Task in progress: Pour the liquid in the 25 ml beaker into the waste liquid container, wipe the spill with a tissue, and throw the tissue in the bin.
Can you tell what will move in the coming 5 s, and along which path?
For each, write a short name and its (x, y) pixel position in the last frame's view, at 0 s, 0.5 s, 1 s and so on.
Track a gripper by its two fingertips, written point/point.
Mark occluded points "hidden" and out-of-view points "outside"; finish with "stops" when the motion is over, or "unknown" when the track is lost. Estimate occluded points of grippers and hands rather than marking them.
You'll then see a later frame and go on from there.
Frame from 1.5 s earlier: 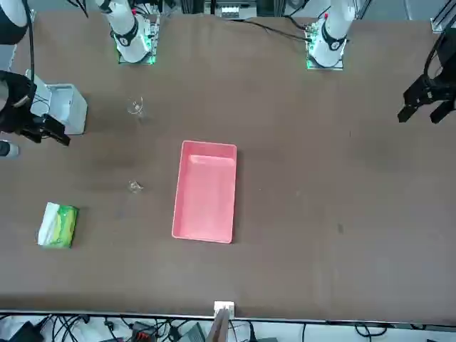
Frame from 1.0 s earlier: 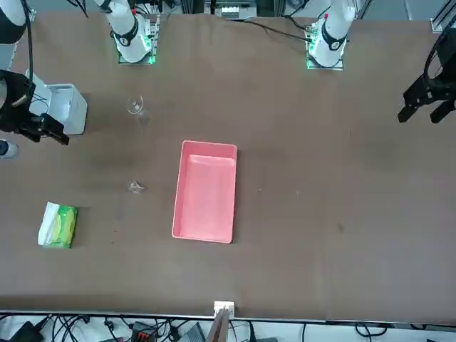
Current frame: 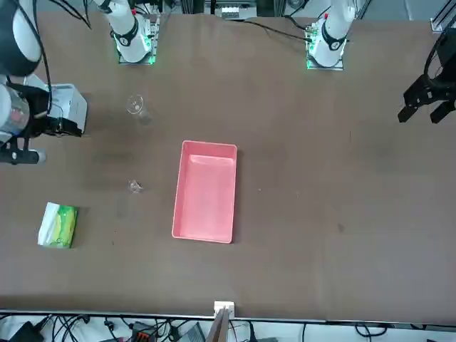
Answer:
left gripper: (81, 133)/(63, 135) (79, 138)/(60, 148) (76, 143)/(58, 161) (77, 142)/(65, 167) (84, 145)/(78, 173) (97, 152)/(93, 178) (104, 156)/(103, 180) (111, 159)/(109, 183) (115, 164)/(112, 188) (118, 169)/(115, 192) (123, 172)/(122, 195)

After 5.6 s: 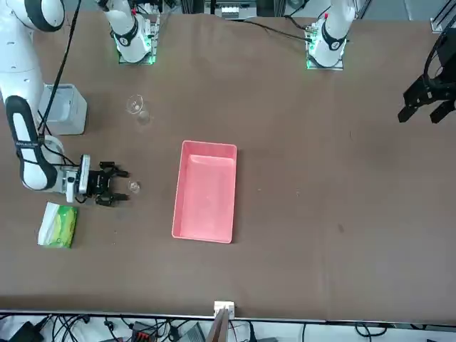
left gripper: (128, 174)/(127, 197) (130, 175)/(129, 198) (133, 175)/(132, 198) (135, 175)/(134, 198) (138, 176)/(136, 199) (138, 178)/(136, 199) (138, 180)/(136, 199) (139, 181)/(136, 198) (139, 183)/(137, 197) (137, 184)/(136, 199) (135, 184)/(134, 200)

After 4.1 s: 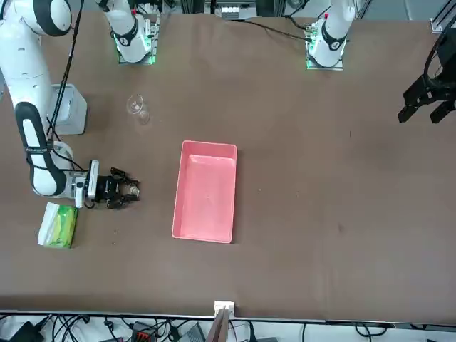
small glass beaker: (134, 190) (132, 191) (129, 192) (127, 193) (135, 190) (147, 193) (159, 194) (172, 193) (174, 189) (172, 184) (172, 181)
left gripper: (139, 183)/(137, 197) (137, 184)/(135, 199) (135, 185)/(133, 201) (133, 185)/(132, 202) (142, 181)/(140, 200) (154, 184)/(151, 203) (166, 185)/(163, 204) (178, 184)/(175, 203) (178, 180)/(175, 199) (175, 176)/(171, 193) (171, 172)/(168, 190)

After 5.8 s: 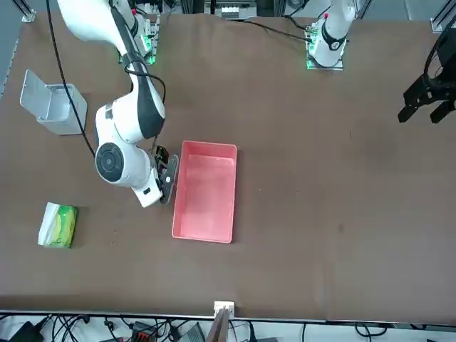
left gripper: (170, 172)/(167, 190) (169, 172)/(165, 190) (168, 172)/(165, 190) (175, 172)/(171, 190) (179, 172)/(175, 190) (182, 170)/(179, 188) (187, 167)/(182, 185) (187, 162)/(183, 180) (189, 160)/(185, 177) stops

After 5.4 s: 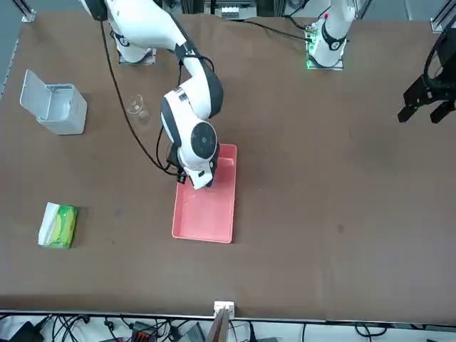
small glass beaker: hidden hidden hidden hidden hidden hidden (114, 158) (109, 167) (108, 171) (112, 174) (116, 175)
left gripper: (190, 158)/(185, 175) (189, 158)/(184, 175) (186, 158)/(182, 176) (178, 160)/(173, 178) (170, 161)/(165, 180) (145, 155)/(140, 175) (120, 148)/(116, 170) (115, 157)/(113, 177) (114, 162)/(114, 181) (117, 166)/(118, 183) (120, 167)/(120, 183)

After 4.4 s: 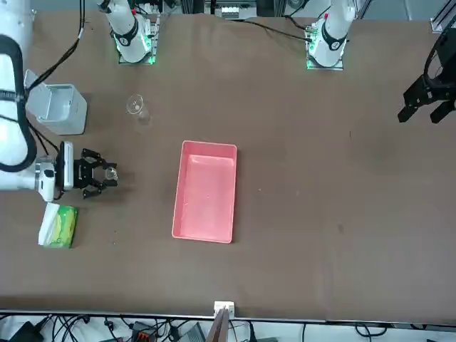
small glass beaker: (111, 174) (115, 176) (118, 174) stops
left gripper: (116, 165)/(117, 183) (120, 167)/(120, 184) (123, 165)/(122, 180) (123, 164)/(122, 179) (123, 161)/(122, 181) (121, 161)/(120, 183) (110, 159)/(109, 182) (92, 156)/(91, 179) (75, 160)/(69, 185) (62, 172)/(49, 191) (58, 184)/(41, 191)

